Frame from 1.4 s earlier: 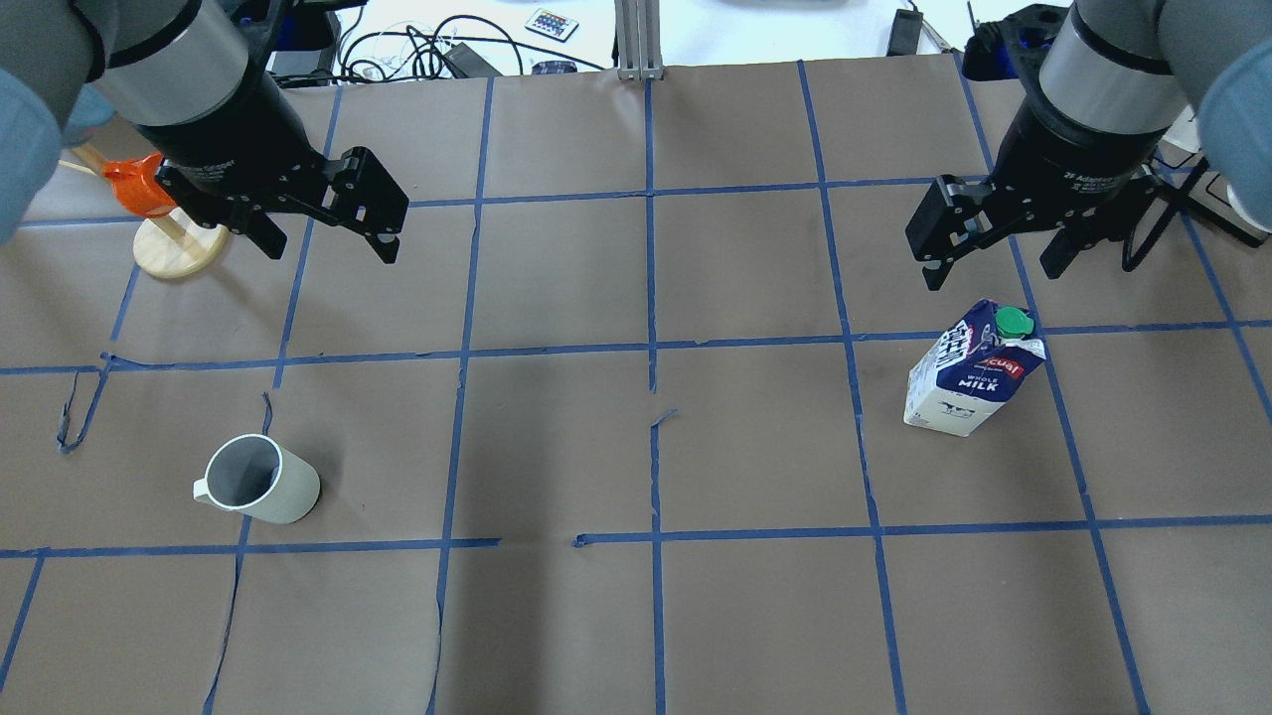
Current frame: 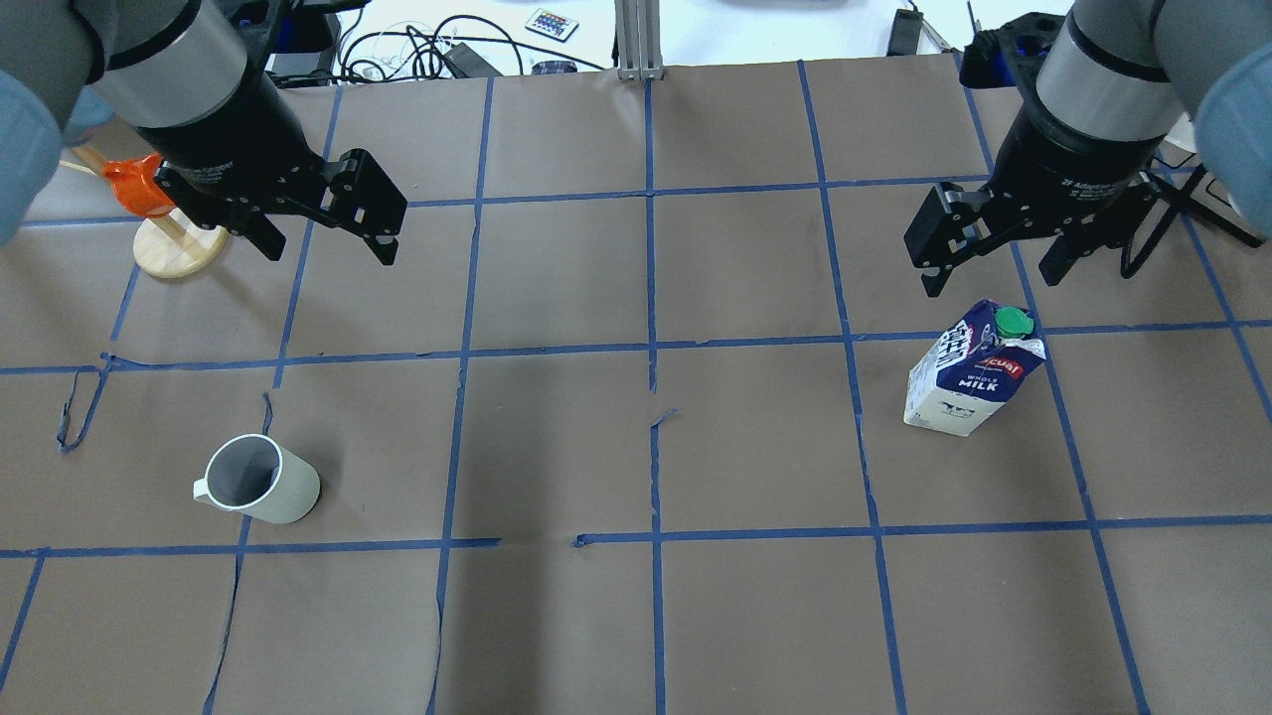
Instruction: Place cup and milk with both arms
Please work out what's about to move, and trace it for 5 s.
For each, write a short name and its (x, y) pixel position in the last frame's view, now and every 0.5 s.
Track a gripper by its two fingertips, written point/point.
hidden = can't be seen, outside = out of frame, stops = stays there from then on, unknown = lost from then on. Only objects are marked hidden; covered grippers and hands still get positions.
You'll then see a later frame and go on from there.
white mug: (260, 479) (260, 479) (260, 479) (260, 479) (260, 479) (261, 476) (267, 461) (323, 424) (449, 391) (569, 390) (638, 425)
robot's left gripper: (285, 253)/(388, 255) (284, 255)/(387, 260) (291, 292)/(388, 302) (274, 408)/(355, 420) (251, 466)/(319, 489) (270, 481)/(309, 495) (284, 465)/(287, 466) (340, 416)/(343, 416) (478, 374)/(482, 374) (602, 376)/(605, 376) (669, 415)/(673, 415)
robot's right gripper: (931, 289)/(1040, 279) (931, 287)/(1039, 278) (938, 276)/(1047, 267) (973, 254)/(1077, 256) (964, 282)/(1060, 291) (956, 307)/(1049, 319) (961, 316)/(1053, 329) (974, 319)/(1059, 335) (979, 322)/(1049, 337) (991, 327)/(1029, 335) (987, 312)/(1026, 319)

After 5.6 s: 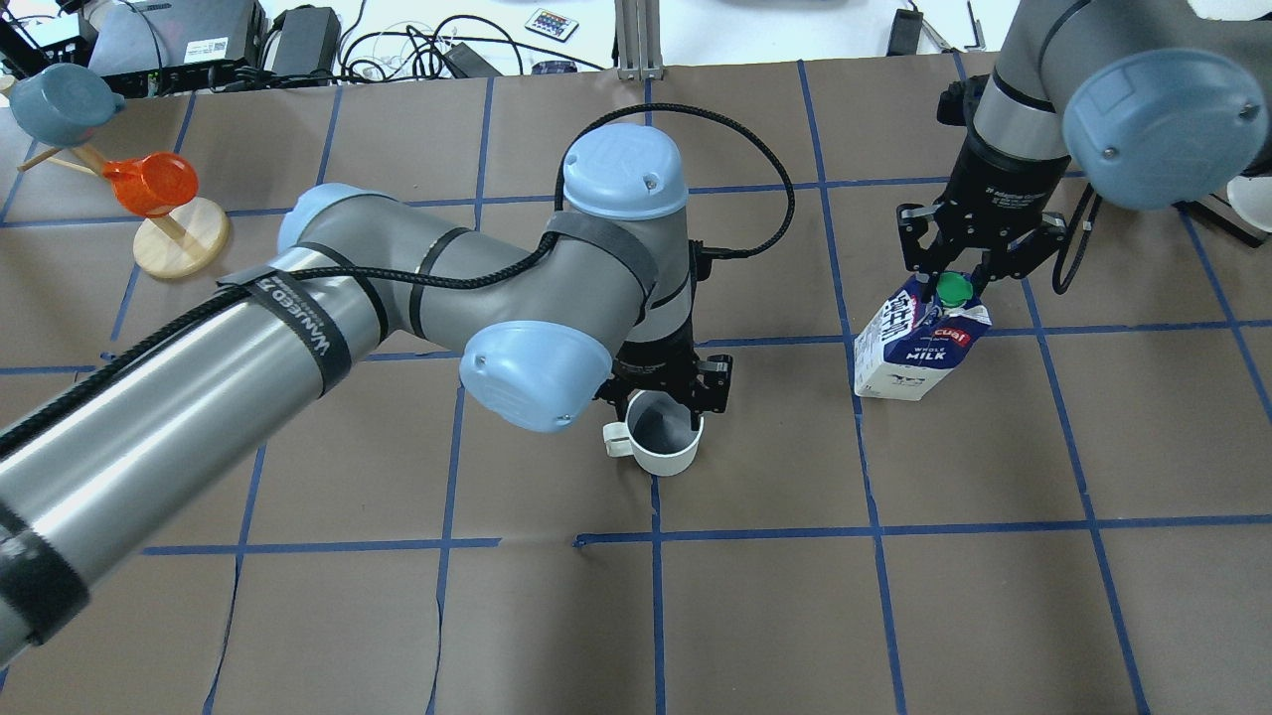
blue and white milk carton with green cap: (918, 340) (864, 352) (789, 377) (761, 386) (747, 390) stops
robot's left gripper: (630, 413)/(691, 419) (483, 354)/(578, 357) (340, 279)/(443, 282) (288, 207)/(394, 203) (302, 202)/(406, 195) (313, 198)/(415, 189) (312, 198)/(415, 190) (302, 201)/(405, 192) stops
robot's right gripper: (929, 297)/(968, 301) (858, 315)/(897, 315) (786, 341)/(823, 341) (755, 351)/(792, 351) (738, 356)/(775, 357) (736, 363)/(773, 364) (722, 350)/(797, 352) (747, 269)/(842, 272) (879, 202)/(985, 202) (919, 193)/(1030, 194) (918, 200)/(1029, 201)

